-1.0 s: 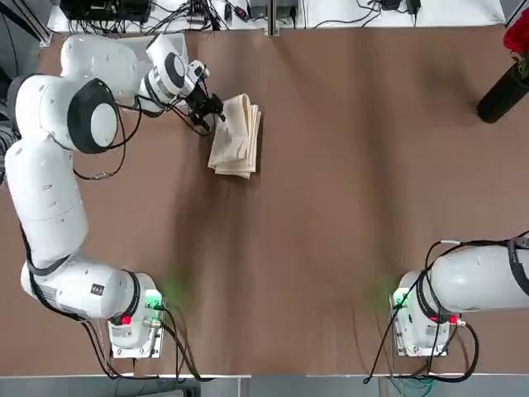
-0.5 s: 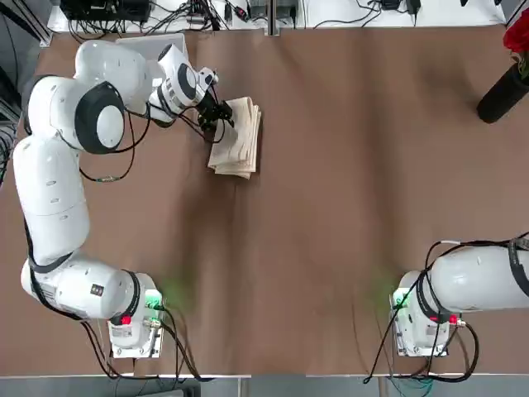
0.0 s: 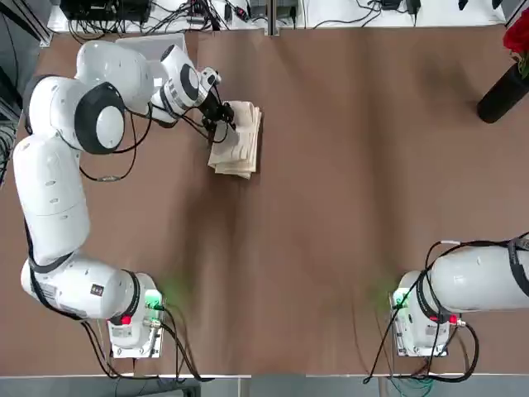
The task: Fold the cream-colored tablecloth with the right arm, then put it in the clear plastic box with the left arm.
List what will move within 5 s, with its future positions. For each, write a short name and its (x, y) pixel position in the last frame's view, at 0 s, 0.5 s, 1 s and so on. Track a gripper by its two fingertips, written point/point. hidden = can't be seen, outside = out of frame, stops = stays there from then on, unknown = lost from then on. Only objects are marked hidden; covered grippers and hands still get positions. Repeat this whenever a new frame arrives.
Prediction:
cream-colored folded tablecloth: (236, 139) (237, 139) (232, 136) (214, 126) (187, 109) (166, 97) (151, 87) (135, 77) (131, 70) (130, 57) (135, 58)
left gripper: (235, 128)/(218, 134) (231, 128)/(225, 130) (226, 123)/(222, 124) (211, 107)/(207, 109) (186, 87)/(182, 89) (167, 75)/(163, 76) (153, 67)/(149, 69) (138, 59)/(134, 61) (136, 51)/(133, 53) (138, 40)/(135, 41) (144, 42)/(141, 44)

